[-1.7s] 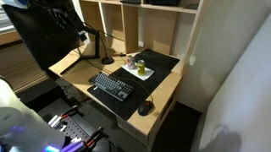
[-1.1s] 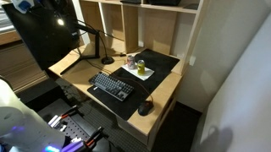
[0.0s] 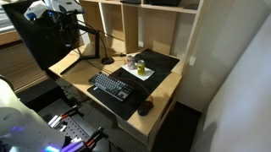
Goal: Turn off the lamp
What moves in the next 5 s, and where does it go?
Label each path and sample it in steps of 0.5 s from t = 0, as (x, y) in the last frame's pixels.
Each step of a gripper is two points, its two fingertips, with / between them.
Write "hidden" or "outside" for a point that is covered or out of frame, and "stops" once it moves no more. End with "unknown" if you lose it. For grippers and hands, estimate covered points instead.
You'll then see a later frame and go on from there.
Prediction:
gripper: (71, 49)/(72, 40) (75, 48)/(78, 39) (85, 46)/(89, 37) (87, 50)/(89, 42) (97, 50)/(97, 43) (98, 53)/(98, 46) (105, 55)/(106, 48) (107, 57)/(107, 51) (112, 56)/(113, 49) (112, 53)/(112, 46) (116, 60)/(116, 53)

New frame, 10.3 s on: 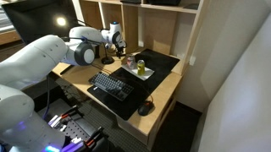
gripper: (120, 58)/(122, 53) (120, 59)/(122, 53) (120, 61)/(122, 55) (119, 62)/(121, 56) (118, 62)/(121, 57) (119, 56)/(122, 50) (118, 60)/(120, 55) (120, 60)/(121, 54) (121, 59)/(123, 53) (121, 60)/(122, 54) (119, 63)/(120, 58)

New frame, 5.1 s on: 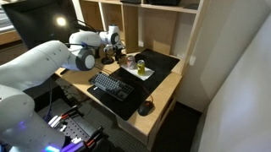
gripper: (119, 63)/(120, 59) (121, 59)/(123, 53) (121, 58)/(122, 52) (122, 60)/(121, 54) (120, 61)/(119, 55) (122, 60)/(122, 54) (123, 60)/(122, 54) (123, 60)/(122, 55) (122, 62)/(123, 57) stops

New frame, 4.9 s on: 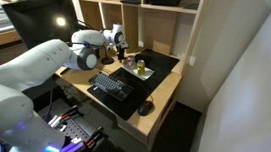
black inline lamp switch: (123, 58) (123, 59) (122, 60) (122, 60) (122, 60) (122, 60) (122, 61) (120, 62) (115, 64) (110, 66) (112, 68)
gripper: (121, 62)/(123, 58) (121, 63)/(123, 58) (120, 63)/(122, 59) (119, 64)/(121, 60) (119, 64)/(121, 60) (120, 63)/(121, 60) (120, 62)/(121, 61) (119, 62)/(119, 61) (112, 65)/(112, 64) (107, 66)/(108, 66) (108, 70)/(110, 69)

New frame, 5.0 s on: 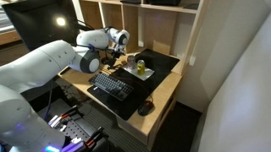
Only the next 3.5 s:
black inline lamp switch: (112, 68) (116, 66) (120, 63) (122, 62) (123, 61) (125, 59) stops
gripper: (108, 70)/(110, 69) (112, 69)/(114, 67) (115, 67)/(117, 64) (120, 65)/(121, 62) (124, 63)/(124, 58) (125, 62)/(125, 58) (126, 61)/(126, 59) (126, 60)/(126, 59)

